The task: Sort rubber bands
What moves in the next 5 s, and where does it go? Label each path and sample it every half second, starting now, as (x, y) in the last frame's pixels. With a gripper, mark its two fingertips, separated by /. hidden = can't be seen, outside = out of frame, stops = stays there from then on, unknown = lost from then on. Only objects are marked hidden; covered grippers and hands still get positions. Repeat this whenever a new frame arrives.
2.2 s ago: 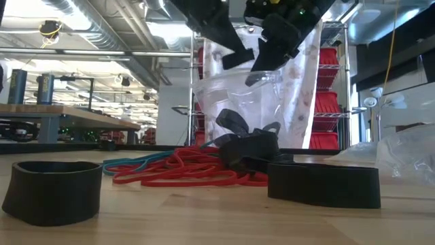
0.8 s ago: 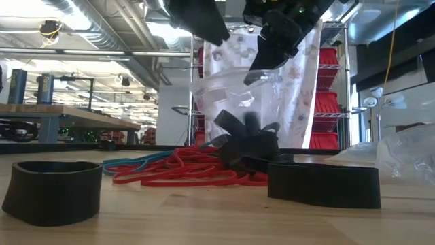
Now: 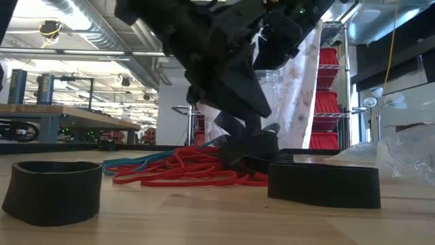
wide black rubber band: (257, 141) (257, 141) (250, 83) (235, 30) (238, 57) (241, 68) (243, 64) (244, 59) (238, 73) (228, 83) (225, 86)
robot's left gripper: (257, 120)/(268, 114) (256, 143)/(266, 140) (260, 87)/(260, 87) (239, 31)/(239, 31) (241, 54)/(241, 54) (243, 71)/(243, 71) (253, 61)/(254, 61) (249, 69)/(249, 69) (238, 71)/(238, 71) (243, 81)/(243, 81) (233, 93)/(233, 93)
robot's right gripper: (247, 84)/(247, 84) (248, 85)/(248, 85) (249, 85)/(249, 85) (248, 84)/(248, 84) (248, 84)/(248, 84) (248, 84)/(248, 84) (242, 80)/(242, 80) (242, 80)/(242, 80) (243, 80)/(243, 80) (236, 74)/(236, 74) (234, 72)/(234, 72)

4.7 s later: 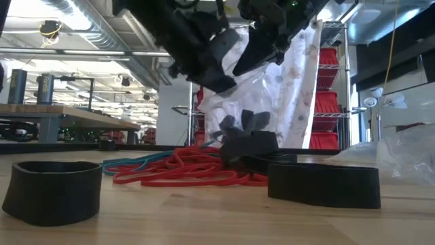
clear plastic zip bag: (237, 112) (241, 109) (236, 105) (229, 101) (230, 103) (230, 103) (230, 103) (230, 104) (230, 104) (235, 109) (231, 106)
wide black rubber band: (247, 122) (247, 119) (244, 117) (241, 114) (243, 118) (243, 118) (243, 118) (242, 118) (238, 117) (245, 120) (241, 119)
wide black rubber band: (223, 85) (227, 87) (225, 100) (221, 117) (222, 120) (222, 120) (222, 120) (222, 120) (218, 120) (226, 125) (222, 124)
wide black rubber band: (53, 193) (53, 193) (53, 193) (53, 193) (53, 193) (56, 191) (98, 147) (216, 20) (226, 63) (220, 73) (216, 63)
robot's left gripper: (230, 94)/(230, 94) (231, 95)/(235, 93) (222, 72)/(230, 65) (210, 55)/(216, 44) (175, 33)/(164, 11) (122, 138)/(82, 133) (125, 135)/(123, 135) (224, 21)/(224, 21) (228, 66)/(229, 66) (218, 89)/(220, 88) (214, 74)/(221, 70)

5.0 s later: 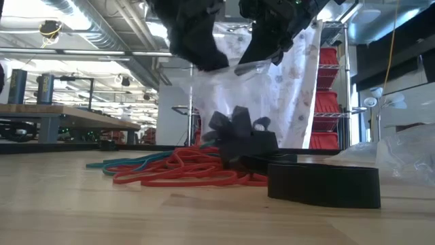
wide black rubber band: (241, 119) (241, 120) (240, 121) (232, 122) (226, 123) stops
wide black rubber band: (222, 124) (221, 123) (220, 122) (213, 121) stops
wide black rubber band: (216, 63) (225, 83) (234, 103) (227, 109) (223, 111) (225, 111) stops
robot's left gripper: (214, 74)/(221, 70) (211, 81)/(220, 76) (212, 76)/(219, 72) (215, 78)/(215, 78) (215, 75)/(215, 75) stops
robot's right gripper: (237, 73)/(237, 73) (237, 73)/(237, 73) (234, 70)/(234, 70) (237, 68)/(237, 68) (246, 2)/(242, 10) (230, 61)/(230, 61) (232, 76)/(231, 77) (249, 55)/(246, 57) (311, 105)/(297, 106) (300, 156)/(289, 153) (291, 174)/(289, 173)

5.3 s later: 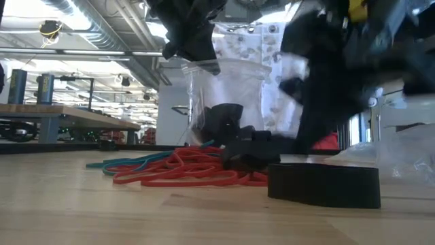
wide black rubber band: (228, 125) (230, 124) (230, 125) (230, 125) (230, 125) (229, 125) (229, 125) (229, 126) (230, 126) (218, 128) (221, 130)
wide black rubber band: (211, 121) (213, 120) (212, 120) (212, 120) (212, 120) (212, 120) (211, 120) (211, 120) (211, 120) (201, 120) (204, 120)
wide black rubber band: (228, 113) (230, 112) (230, 114) (229, 115) (228, 116) (228, 116) (227, 116) (228, 116) (228, 117) (222, 121) (229, 122)
wide black rubber band: (277, 146) (238, 30) (235, 65) (233, 91) (231, 107) (231, 107) (230, 107) (230, 109) (231, 111) (227, 117) (233, 119)
wide black rubber band: (263, 142) (263, 142) (263, 142) (263, 142) (263, 142) (263, 114) (258, 76) (246, 88) (234, 100) (225, 112) (230, 114)
wide black rubber band: (249, 153) (251, 154) (251, 154) (251, 154) (251, 154) (251, 154) (251, 154) (251, 154) (251, 154) (251, 154) (261, 109)
robot's right gripper: (301, 145)/(301, 145) (245, 38)/(245, 38) (242, 66)/(242, 67) (266, 36)/(262, 46) (276, 130)/(265, 127) (265, 138)/(265, 138) (255, 25)/(255, 25) (240, 55)/(240, 55) (260, 44)/(255, 50) (262, 126)/(257, 126) (259, 139)/(259, 138)

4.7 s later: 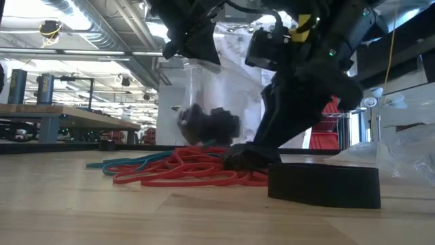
clear plastic zip bag: (219, 104) (226, 104) (224, 104) (221, 104) (223, 104) (217, 103) (220, 102) (224, 103) stops
wide black rubber band: (212, 129) (228, 131) (222, 130) (217, 129) (223, 131) (211, 128) (216, 128) (223, 129) (230, 131) (227, 130) (225, 130)
wide black rubber band: (196, 119) (210, 120) (205, 120) (201, 120) (206, 121) (199, 118) (203, 118) (209, 119) (215, 120) (212, 119) (210, 118)
wide black rubber band: (219, 122) (235, 122) (230, 123) (225, 124) (232, 124) (223, 123) (227, 122) (234, 122) (241, 122) (238, 122) (237, 122)
wide black rubber band: (224, 120) (239, 118) (234, 120) (230, 122) (237, 121) (229, 122) (234, 121) (240, 121) (247, 121) (244, 121) (243, 122)
wide black rubber band: (221, 116) (236, 113) (232, 115) (227, 117) (233, 116) (225, 117) (229, 116) (236, 116) (242, 116) (239, 116) (238, 116)
wide black rubber band: (251, 154) (267, 78) (253, 72) (239, 65) (235, 55) (237, 64) (238, 75) (239, 90) (241, 104) stops
robot's left gripper: (220, 71)/(220, 71) (220, 71)/(220, 71) (221, 70)/(221, 70) (222, 72)/(222, 72) (221, 72)/(221, 72) (221, 70)/(221, 70) (227, 65)/(227, 65) (226, 67)/(226, 67) stops
robot's right gripper: (259, 152)/(255, 149) (262, 82)/(262, 82) (237, 49)/(237, 49) (236, 61)/(236, 61) (232, 52)/(232, 52) (236, 68)/(236, 68) (235, 77)/(235, 77) (245, 61)/(244, 59) (262, 82)/(254, 86) (250, 162)/(245, 158) (259, 170)/(256, 169)

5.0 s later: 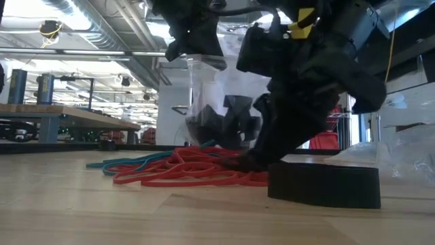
black rubber band loop: (243, 164) (249, 164) (256, 163) (250, 121) (245, 78) (236, 74) (226, 98) stops
black rubber band loop: (266, 166) (266, 166) (266, 166) (266, 166) (266, 166) (266, 166) (266, 166) (270, 164) (277, 159) (256, 29) (245, 62)
robot's right gripper: (259, 170)/(256, 169) (282, 138)/(271, 137) (275, 175)/(270, 171) (275, 83)/(275, 83) (250, 66)/(250, 66) (252, 70)/(255, 71) (274, 62)/(264, 71) (304, 163)/(284, 159) (291, 164)/(290, 164) (259, 33)/(259, 33) (248, 63)/(249, 63)

